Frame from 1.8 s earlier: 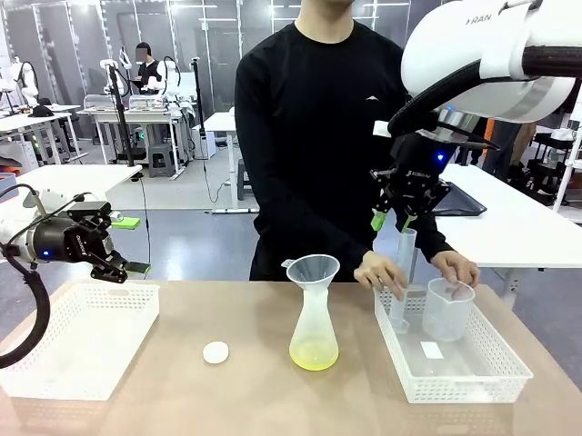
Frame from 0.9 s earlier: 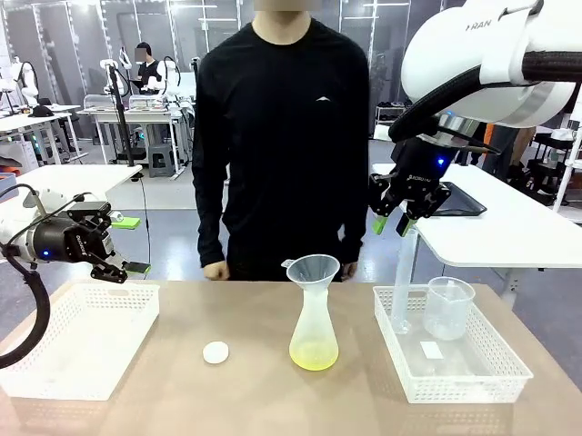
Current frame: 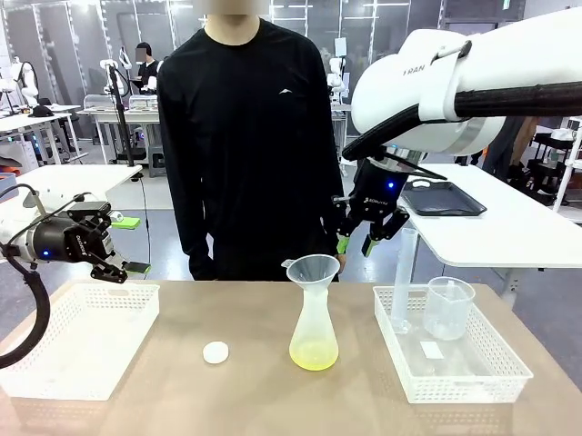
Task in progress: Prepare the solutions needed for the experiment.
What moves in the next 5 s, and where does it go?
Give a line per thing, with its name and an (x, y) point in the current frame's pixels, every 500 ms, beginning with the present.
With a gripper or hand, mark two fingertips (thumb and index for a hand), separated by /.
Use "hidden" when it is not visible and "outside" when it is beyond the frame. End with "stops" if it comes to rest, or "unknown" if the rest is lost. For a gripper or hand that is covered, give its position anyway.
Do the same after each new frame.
translucent plastic funnel: (313, 282) (313, 282) (313, 282) (313, 282) (313, 282) (313, 279) (314, 275) (318, 253) (315, 235) (322, 230) (352, 232)
hand on the left: (215, 283)/(209, 293) (218, 282)/(213, 293) (224, 282)/(218, 292) (230, 281)/(223, 291) stops
hand on the right: (336, 268)/(335, 275) (336, 272)/(335, 279) (340, 275)/(341, 282) (345, 278)/(348, 286) stops
robot's right gripper: (362, 254)/(340, 250) (348, 261)/(326, 255) (347, 268)/(325, 261) (341, 280)/(320, 272) (332, 278)/(327, 276) (331, 278)/(329, 277) (331, 274)/(330, 274) (335, 249)/(334, 248) (331, 229)/(329, 229) (338, 225)/(336, 224) (373, 228)/(371, 227)

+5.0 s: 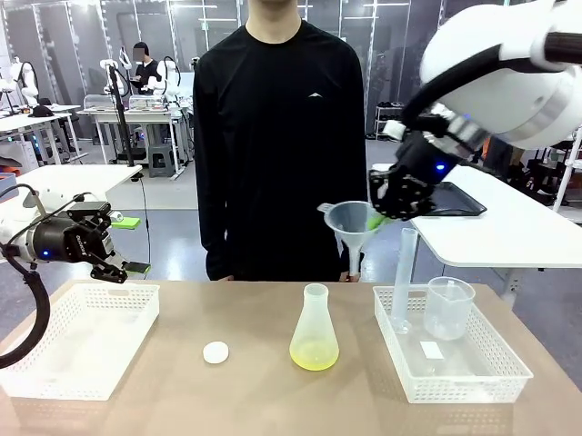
translucent plastic funnel: (352, 232) (430, 243) (442, 253) (439, 269) (436, 306) (435, 324) (444, 352) (444, 353) (443, 341) stops
conical flask with yellow liquid: (315, 331) (315, 331) (315, 331) (315, 331) (315, 331) (315, 331) (315, 331) (315, 331) (301, 307) (294, 287) (295, 282)
hand on the right: (341, 280)/(347, 286) (342, 279)/(347, 286) (342, 279)/(347, 286) (343, 279)/(348, 286) (344, 280)/(349, 286) (340, 277)/(346, 285) (324, 265)/(328, 280) (303, 292)/(329, 312) (294, 271)/(308, 283) (287, 248)/(291, 271) (287, 244)/(290, 266)
robot's right gripper: (373, 228)/(371, 227) (451, 239)/(449, 239) (462, 249)/(460, 248) (456, 269)/(455, 268) (454, 302)/(453, 301) (451, 313)/(449, 312) (462, 320)/(437, 305) (465, 321)/(436, 304) (465, 321)/(436, 304) (465, 319)/(436, 303) (459, 306)/(436, 288)

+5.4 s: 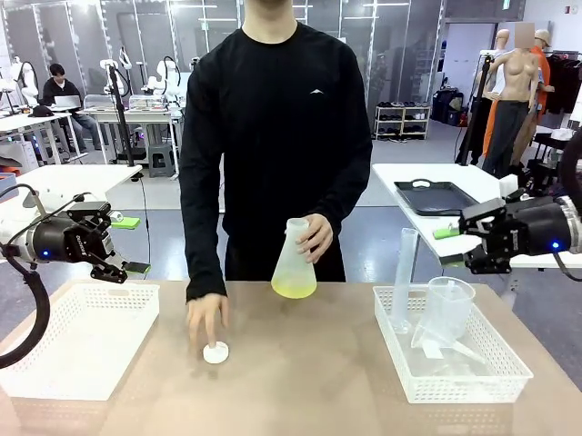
conical flask with yellow liquid: (295, 262) (308, 265) (288, 255) (269, 245) (274, 245) (278, 248) (279, 255) (275, 272) (263, 328) (261, 339) (261, 339)
white screw cap: (216, 352) (263, 276) (263, 245) (264, 213) (270, 208) (273, 211) (276, 218) (273, 234) (262, 288) (259, 299) (259, 299)
hand on the left: (226, 327)/(213, 346) (259, 262)/(270, 263) (262, 234)/(272, 235) (264, 205)/(274, 207) (266, 202)/(275, 204) (267, 206)/(281, 206) (267, 213)/(283, 202) (267, 226)/(273, 236) (262, 276)/(260, 294) (259, 261)/(260, 273) (225, 277)/(221, 287)
hand on the right: (294, 225)/(296, 242) (296, 235)/(307, 247) (279, 227)/(283, 235) (262, 218)/(259, 223) (266, 216)/(264, 222) (270, 218)/(268, 225) (274, 224)/(273, 233) (282, 233)/(283, 243) (330, 257)/(331, 265) (332, 267)/(332, 275) (337, 266)/(336, 274)
robot's left gripper: (139, 226)/(149, 267) (139, 226)/(149, 267) (139, 227)/(149, 267) (139, 227)/(149, 267) (139, 227)/(149, 267) (139, 227)/(149, 267) (139, 227)/(149, 267) (139, 227)/(149, 267) (139, 227)/(149, 267) (147, 227)/(156, 264) (170, 243)/(174, 255)
robot's right gripper: (441, 262)/(434, 237) (439, 245)/(448, 212) stops

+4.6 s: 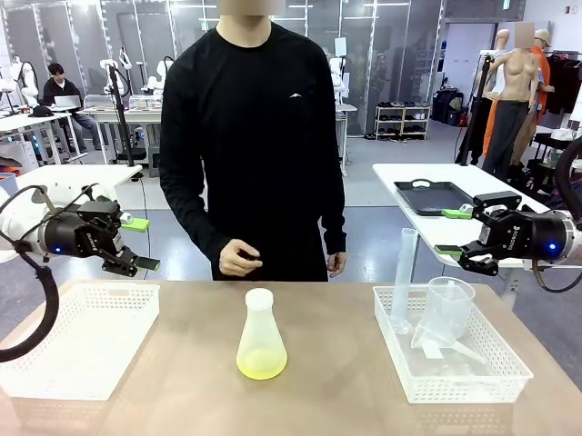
translucent plastic funnel: (443, 341) (443, 341) (443, 341) (443, 341) (443, 341) (440, 335) (425, 294) (417, 224) (420, 196) (429, 197) (439, 197)
white perforated plastic basket: (449, 345) (449, 345) (449, 345) (449, 345) (449, 345) (446, 339) (427, 295) (415, 221) (416, 192) (426, 193) (436, 194)
clear graduated cylinder: (403, 282) (403, 282) (403, 282) (403, 282) (403, 282) (403, 276) (403, 245) (411, 187) (418, 170) (424, 179) (430, 189)
clear plastic beaker: (448, 309) (448, 309) (448, 309) (448, 309) (449, 309) (447, 304) (433, 270) (423, 208) (424, 183) (432, 183) (441, 183)
hand on the left: (258, 254)/(261, 264) (216, 282)/(211, 292) (306, 287)/(303, 302) (392, 302)/(393, 322) (456, 358)/(465, 377) (469, 365)/(478, 380) (438, 309)/(444, 321) (432, 225)/(437, 234) (432, 192)/(438, 198) (435, 192)/(446, 197) (439, 192)/(454, 196)
hand on the right: (330, 269)/(330, 276) (338, 265)/(337, 273) (347, 254)/(349, 261) (358, 243)/(362, 249) (382, 244)/(384, 250) (415, 273)/(418, 281) (409, 245)/(414, 253) (398, 191)/(408, 190) (399, 171)/(411, 169) (409, 175)/(419, 175) (418, 178)/(427, 182)
robot's left gripper: (151, 229)/(160, 263) (178, 245)/(181, 254) (185, 250)/(186, 255) (198, 247)/(201, 242) (213, 288)/(221, 264) (209, 280)/(218, 258) (224, 297)/(237, 267) (233, 311)/(247, 280) (231, 308)/(245, 277) (233, 316)/(247, 285) (239, 327)/(253, 295)

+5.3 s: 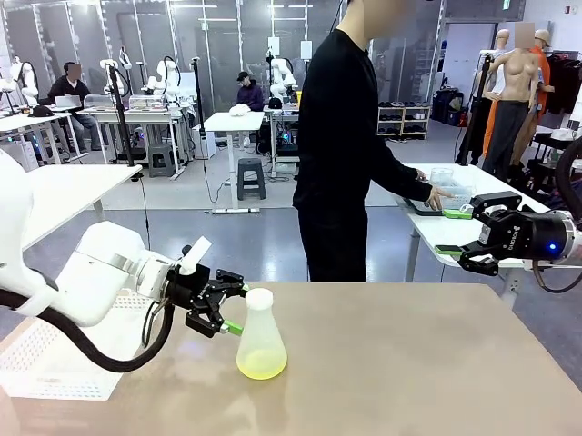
conical flask with yellow liquid: (261, 339) (261, 339) (261, 339) (261, 339) (262, 338) (264, 337) (264, 337) (263, 338) (254, 331) (229, 305) (169, 256)
white screw cap: (259, 299) (259, 299) (259, 299) (259, 299) (261, 297) (263, 296) (261, 297) (259, 298) (252, 292) (229, 267) (168, 216)
clear graduated cylinder: (430, 189) (432, 187) (433, 177) (431, 166) stops
hand on the left: (439, 192)/(454, 196) (440, 192)/(455, 196) (441, 192)/(456, 196) (442, 193)/(456, 196) (444, 193)/(457, 197) (446, 193)/(457, 198) (450, 193)/(457, 199) stops
robot's left gripper: (244, 330)/(258, 297) (240, 329)/(255, 297) (245, 330)/(261, 300) (256, 330)/(272, 302) (271, 334)/(286, 308) (281, 323)/(289, 306) (286, 315)/(287, 312) (283, 319)/(286, 314) (281, 320)/(286, 312) (257, 289)/(262, 282) (205, 231)/(211, 224)

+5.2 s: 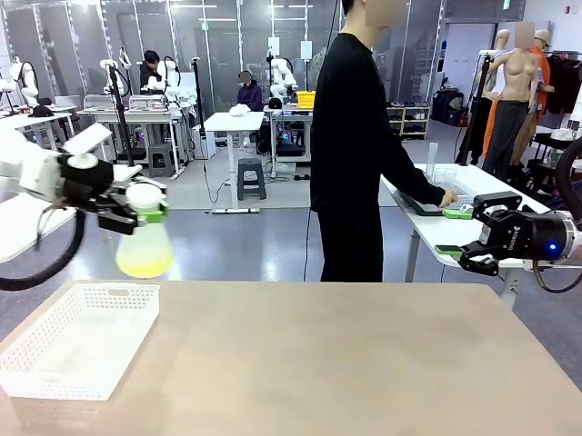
conical flask with yellow liquid: (145, 236) (73, 255) (73, 284) (78, 299) (82, 313) (88, 319) (94, 319) stops
white screw cap: (144, 195) (67, 213) (59, 243) (64, 259) (70, 275) (76, 281) (82, 281) stops
robot's left gripper: (174, 220)/(179, 214) (99, 232)/(103, 226) (89, 260)/(93, 254) (92, 277)/(96, 271) (94, 290)/(98, 285) (102, 296)/(106, 290) (101, 301)/(110, 287) (91, 318)/(108, 294) (87, 322)/(104, 298) (87, 322)/(105, 298) (78, 318)/(96, 293)

